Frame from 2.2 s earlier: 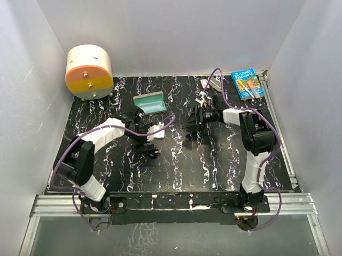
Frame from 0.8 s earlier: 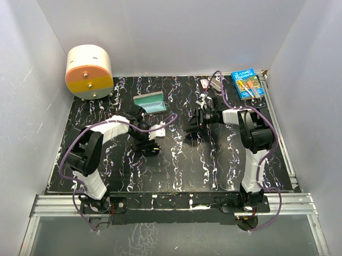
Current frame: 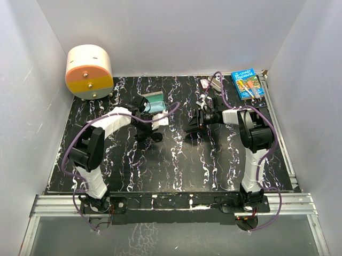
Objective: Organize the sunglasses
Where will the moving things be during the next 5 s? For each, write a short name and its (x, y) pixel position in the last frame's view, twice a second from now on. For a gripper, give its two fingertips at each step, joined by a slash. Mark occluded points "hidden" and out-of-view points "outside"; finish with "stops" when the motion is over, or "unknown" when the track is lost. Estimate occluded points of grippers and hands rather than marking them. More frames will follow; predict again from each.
black sunglasses: (149, 138) (147, 119) (151, 106) (151, 107) (149, 108) (149, 107) (149, 107) (150, 108) (150, 111) (151, 113) (151, 114)
grey glasses case with teal lining: (150, 103) (150, 103) (150, 105) (151, 106) (150, 106) (150, 105) (150, 105) (150, 106) (151, 108) (152, 110) (152, 110)
robot's left gripper: (150, 136)/(150, 136) (148, 117)/(148, 117) (153, 104)/(153, 104) (153, 106)/(153, 106) (151, 107)/(151, 107) (151, 106)/(151, 106) (151, 105)/(152, 109) (152, 107)/(153, 111) (151, 103)/(155, 115) stops

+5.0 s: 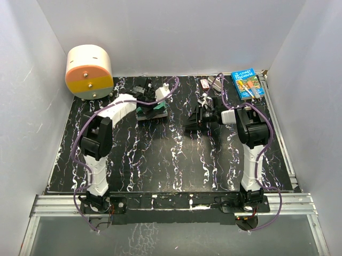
robot's left gripper: (149, 103)/(155, 116) (148, 106)/(155, 119) (140, 91)/(151, 103) (132, 89)/(144, 100) (131, 87)/(144, 98) (134, 80)/(147, 91) (128, 77)/(142, 85) (132, 82)/(146, 90) (136, 86)/(149, 93) (140, 90)/(152, 97) (141, 94)/(153, 101)
robot's right gripper: (183, 125)/(185, 127) (178, 115)/(178, 115) (164, 108)/(164, 108) (163, 112)/(163, 113) (164, 119)/(164, 119) (170, 116)/(170, 118) (171, 109)/(175, 111) (170, 118)/(174, 120) (167, 119)/(170, 120) (166, 119)/(169, 119) (167, 119)/(168, 119)

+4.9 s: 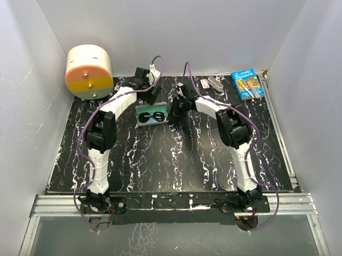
robot's left gripper: (140, 94)/(153, 101) (142, 95)/(154, 102) (144, 99)/(156, 106) (149, 106)/(160, 113) (150, 106)/(162, 113) (162, 107)/(173, 115) (160, 114)/(171, 121) (159, 113)/(171, 120) (129, 100)/(144, 106) (131, 119)/(144, 124) (131, 123)/(142, 127)
robot's right gripper: (167, 119)/(168, 119) (167, 119)/(168, 119) (167, 119)/(168, 119) (167, 119)/(168, 119) (168, 119)/(170, 121) (169, 120)/(172, 122) (173, 120)/(175, 122) (180, 120)/(182, 123) (179, 120)/(180, 121) (168, 117)/(168, 117) (161, 119)/(161, 120)

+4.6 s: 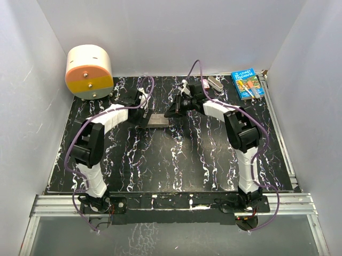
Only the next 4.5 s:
robot's left gripper: (131, 121)/(144, 127) (133, 123)/(141, 125) (138, 118)/(138, 118) (134, 122)/(134, 122) (138, 118)/(138, 118) (141, 117)/(141, 117) (140, 121)/(140, 121) (141, 121)/(141, 121) (139, 107)/(140, 107) (113, 82)/(132, 86)
robot's right gripper: (164, 116)/(165, 116) (161, 120)/(161, 120) (161, 121)/(161, 121) (161, 121)/(162, 121) (162, 121)/(162, 121) (161, 121)/(162, 121) (161, 121)/(162, 122) (160, 120)/(162, 121) (160, 115)/(165, 117) (183, 78)/(195, 78)

